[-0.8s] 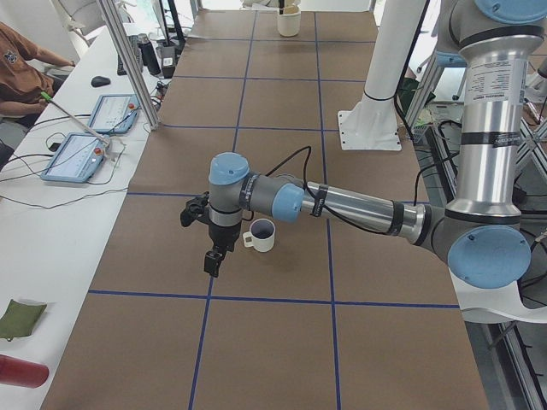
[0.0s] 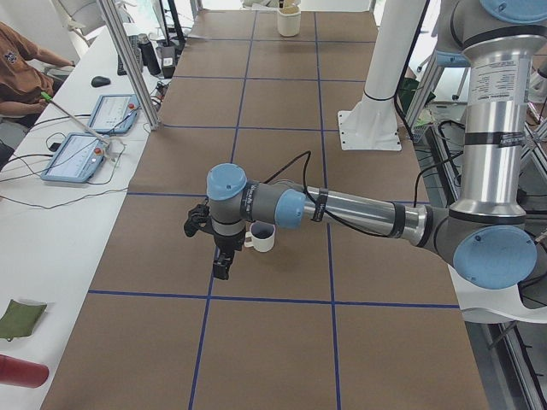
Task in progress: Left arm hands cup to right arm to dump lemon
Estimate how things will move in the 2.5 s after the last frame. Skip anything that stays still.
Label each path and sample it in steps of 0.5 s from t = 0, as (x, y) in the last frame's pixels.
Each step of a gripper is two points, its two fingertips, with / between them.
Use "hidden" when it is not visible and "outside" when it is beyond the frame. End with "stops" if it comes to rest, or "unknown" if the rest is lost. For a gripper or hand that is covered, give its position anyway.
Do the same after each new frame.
robot's left gripper: (225, 277)/(237, 252) (228, 290)/(241, 263) stops

